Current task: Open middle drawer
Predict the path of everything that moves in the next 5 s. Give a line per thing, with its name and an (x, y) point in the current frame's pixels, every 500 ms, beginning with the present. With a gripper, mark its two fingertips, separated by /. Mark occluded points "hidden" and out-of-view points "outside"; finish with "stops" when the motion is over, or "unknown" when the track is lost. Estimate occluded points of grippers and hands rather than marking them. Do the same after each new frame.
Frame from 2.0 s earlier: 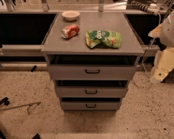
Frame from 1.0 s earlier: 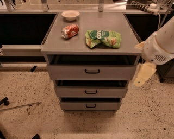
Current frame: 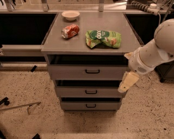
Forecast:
robot gripper: (125, 55)/(120, 91) (120, 67)/(115, 101) (114, 82)/(109, 113) (110, 88)/(105, 117) (108, 90)/(102, 117) (111, 90)/(102, 114) (111, 89)/(100, 112) (108, 87)/(98, 109) (104, 86)/(96, 108) (100, 85)/(93, 107) (99, 85)/(92, 107)

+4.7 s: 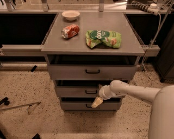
gray drawer with black handle: (91, 85) (91, 85) (91, 86) (91, 86) (91, 87) (91, 88) (91, 90) (92, 93) (92, 94) (92, 95) (92, 97)
robot gripper: (99, 85)/(93, 107) (99, 85)/(92, 108) (98, 86)/(92, 109) (97, 87)/(91, 110) (97, 88)/(92, 111) (98, 89)/(92, 113) (99, 92)/(93, 116) (100, 95)/(94, 119) (100, 96)/(95, 120) (101, 98)/(95, 123) (101, 100)/(96, 125)

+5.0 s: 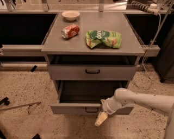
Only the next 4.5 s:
gray drawer with black handle: (92, 97) (92, 98) (92, 100) (92, 102) (92, 102) (92, 103) (92, 105) (92, 106) (92, 108) (92, 109)
robot gripper: (101, 100)/(96, 125) (101, 103)/(97, 128) (101, 105)/(97, 130) (101, 107)/(97, 133) (100, 109)/(97, 135) (100, 110)/(98, 137) (101, 113)/(99, 138) (102, 117)/(100, 138) (102, 119)/(102, 138) (103, 121)/(103, 138)

